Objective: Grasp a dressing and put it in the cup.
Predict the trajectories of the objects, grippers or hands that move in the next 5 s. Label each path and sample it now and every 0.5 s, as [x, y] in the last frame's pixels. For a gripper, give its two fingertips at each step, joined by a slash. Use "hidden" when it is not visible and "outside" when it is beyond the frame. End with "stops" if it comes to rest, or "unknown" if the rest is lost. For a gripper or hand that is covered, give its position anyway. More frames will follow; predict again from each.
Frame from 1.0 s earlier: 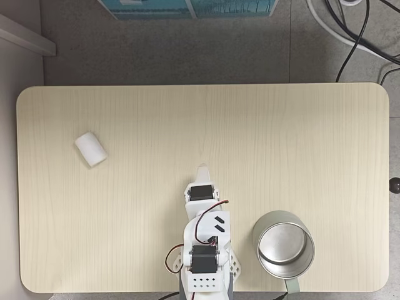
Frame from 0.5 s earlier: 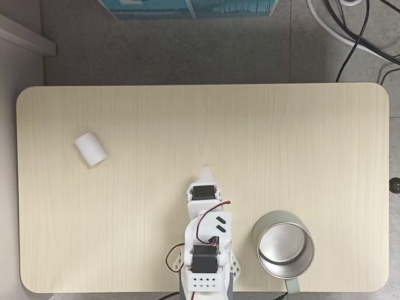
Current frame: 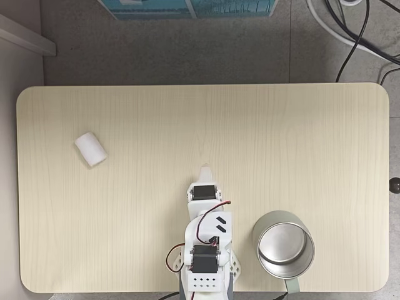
white gauze dressing roll: [91, 149] [91, 149] [91, 149] [91, 149] [91, 149] [91, 149] [88, 146] [104, 150] [191, 167] [274, 186] hidden
white robot gripper: [206, 164]/[206, 167] [194, 159]/[200, 164] [155, 154]/[169, 157] [107, 155]/[128, 147] [79, 156]/[103, 142] [81, 156]/[102, 144] [78, 152]/[98, 140] [94, 154]/[114, 145] [176, 165]/[197, 169] [268, 189]/[279, 204] [304, 240]/[296, 259]

